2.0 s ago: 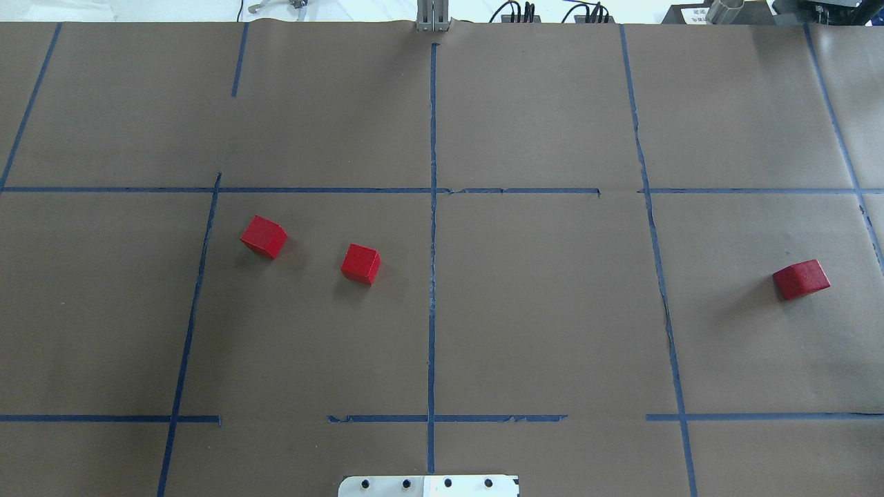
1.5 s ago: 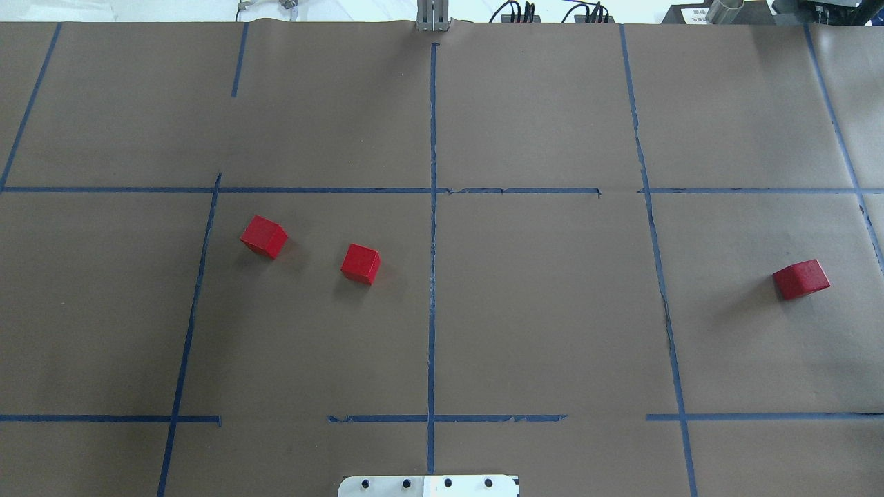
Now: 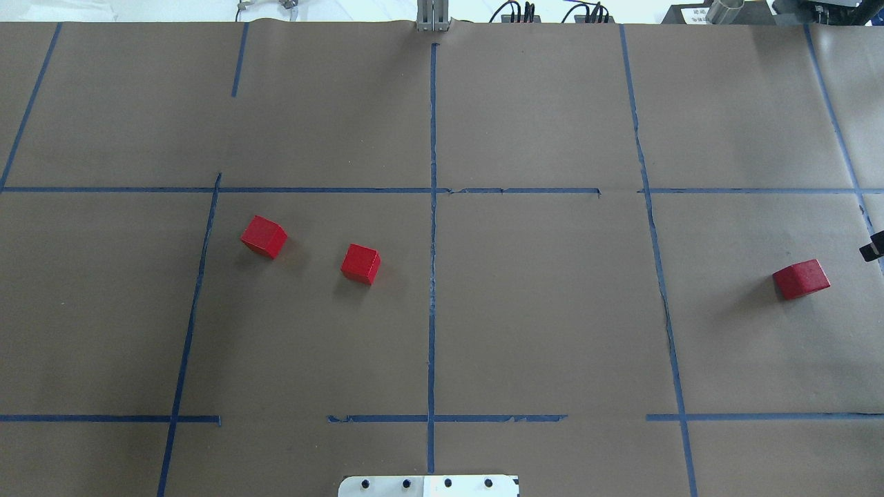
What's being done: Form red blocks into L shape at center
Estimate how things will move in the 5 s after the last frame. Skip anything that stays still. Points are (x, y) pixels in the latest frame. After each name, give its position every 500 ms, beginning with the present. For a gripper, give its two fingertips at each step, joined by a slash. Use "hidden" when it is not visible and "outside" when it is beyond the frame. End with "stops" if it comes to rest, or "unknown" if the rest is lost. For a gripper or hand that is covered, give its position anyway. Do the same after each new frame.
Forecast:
red block: (801, 279) (801, 279) (801, 279) (801, 279) (801, 279) (797, 276) (757, 267) (640, 264) (517, 274) (459, 282) (430, 292)
robot's right gripper: (860, 257)/outside (821, 277)/(867, 262) (802, 274)/(847, 259) (792, 276)/(839, 264) (785, 281)/(831, 269) (782, 281)/(818, 271) (753, 263)/(779, 255) (620, 263)/(649, 261) (496, 271)/(527, 273) (441, 277)/(472, 282) (415, 290)/(445, 295)

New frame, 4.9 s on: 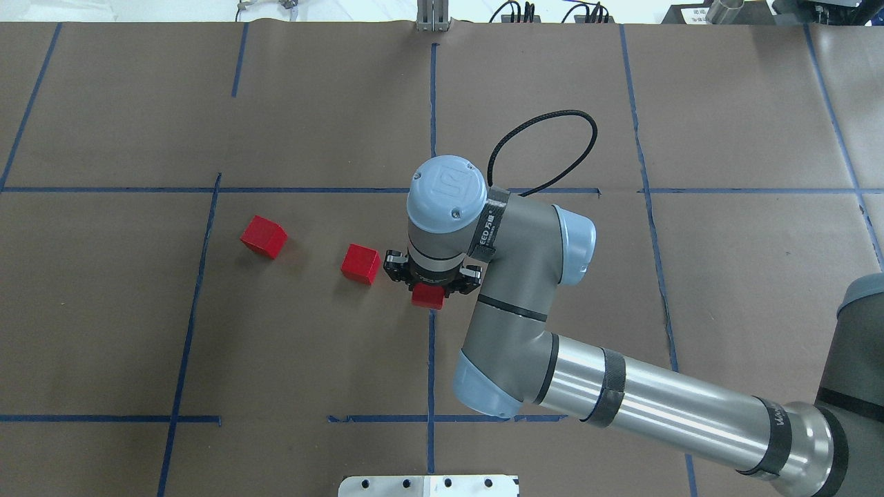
red block: (430, 290) (430, 296) (430, 302) stops
robot's left gripper: outside outside outside outside outside outside (45, 192)/(94, 196) (245, 230)/(295, 245) (308, 244)/(356, 261) (327, 255)/(374, 271) (339, 255)/(385, 269)
robot's right gripper: (417, 286)/(448, 291) (417, 300)/(447, 305) (419, 306)/(448, 310) (417, 307)/(448, 309) (402, 302)/(454, 306) (437, 265)/(493, 274) (539, 234)/(596, 248) (598, 239)/(655, 252) (603, 242)/(661, 255) stops

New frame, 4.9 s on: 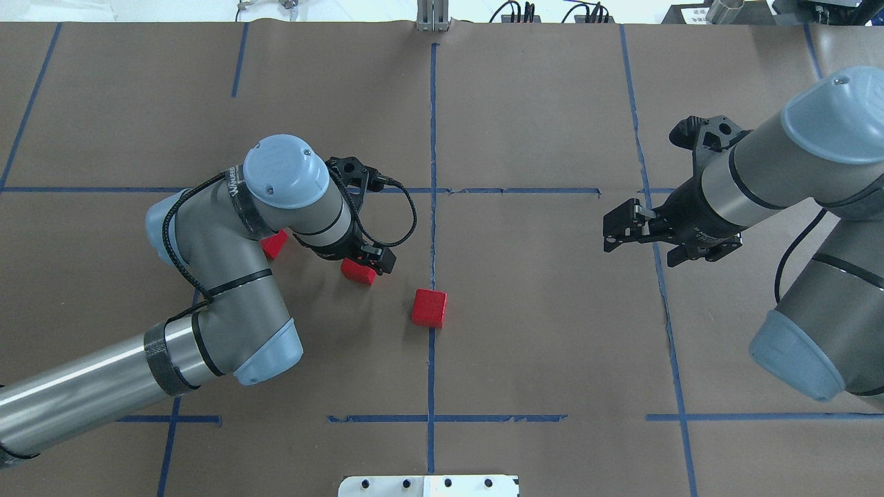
red block: (360, 264) (374, 259) (388, 254) (405, 245) (426, 255) (432, 267) (431, 271) (431, 276) (430, 279) (428, 282) (427, 286)
robot's left gripper: (336, 255)/(383, 271) (346, 252)/(386, 265) (368, 248)/(396, 256) (407, 232)/(436, 236) (418, 252)/(448, 253) (420, 257)/(450, 256) (417, 262)/(447, 261) (420, 271)/(449, 271) (421, 275)/(451, 274) (416, 278)/(447, 277) (415, 282)/(445, 282)
robot's right gripper: (607, 246)/(665, 259) (608, 246)/(666, 259) (610, 246)/(668, 259) (617, 246)/(675, 260) stops

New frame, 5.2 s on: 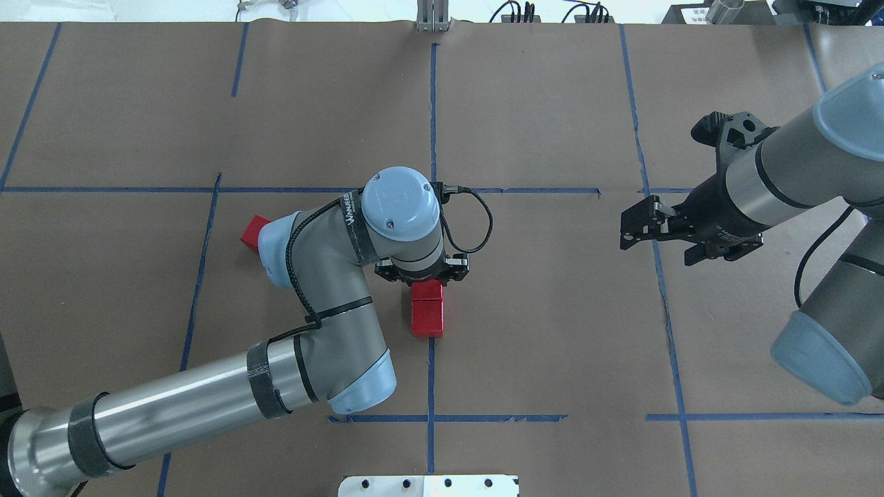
red block: (264, 236) (264, 236) hidden (264, 236) (264, 236) (264, 236) (264, 236) (264, 236) (264, 236) (269, 233) (292, 234)
robot's left gripper: (415, 283)/(445, 282) (408, 279)/(452, 279) (393, 276)/(446, 277) (321, 233)/(373, 242) (257, 206)/(303, 224) (239, 206)/(284, 221) (237, 213)/(282, 228) (242, 218)/(286, 232) (251, 224)/(288, 237) (261, 222)/(288, 230) (281, 234)/(312, 226)

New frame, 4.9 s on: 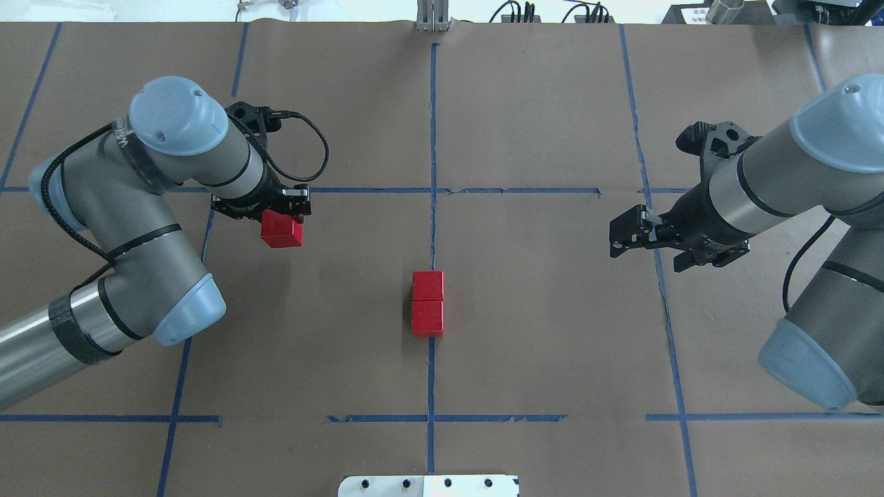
red block: (282, 228) (317, 252) (347, 269) (363, 274) (375, 281) (383, 283) (387, 283) (391, 284) stops
robot's left gripper: (271, 223)/(301, 221) (313, 269)/(339, 248) (337, 282)/(353, 254) (351, 286)/(359, 256) (369, 300)/(374, 270) (377, 301)/(379, 271) (379, 302)/(379, 273) (386, 303)/(387, 273) (388, 304)/(388, 274) (388, 309)/(389, 269) (390, 313)/(392, 263)

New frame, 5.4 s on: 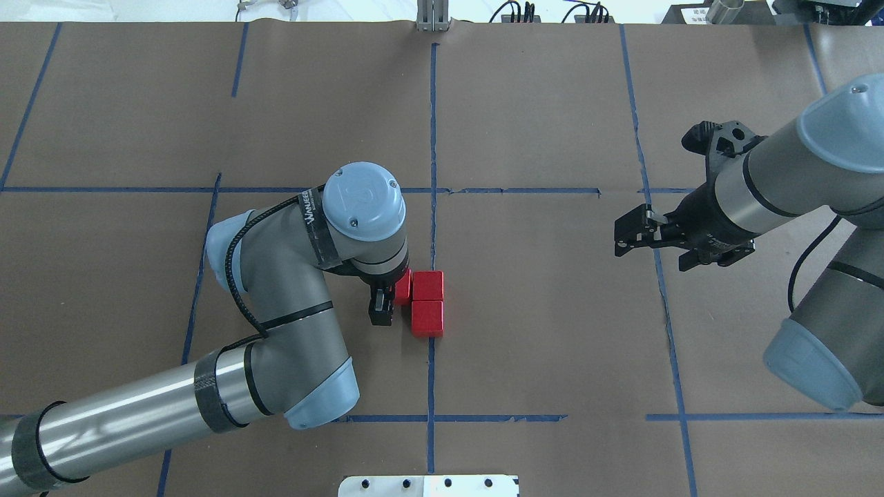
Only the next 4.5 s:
robot's left gripper: (374, 303)/(385, 251) (289, 256)/(322, 206) (145, 219)/(203, 190) outside/(52, 179) outside outside outside outside outside outside
robot's right gripper: (622, 246)/(680, 259) (662, 203)/(720, 219) (747, 155)/(802, 170) (843, 152)/outside outside outside outside stops

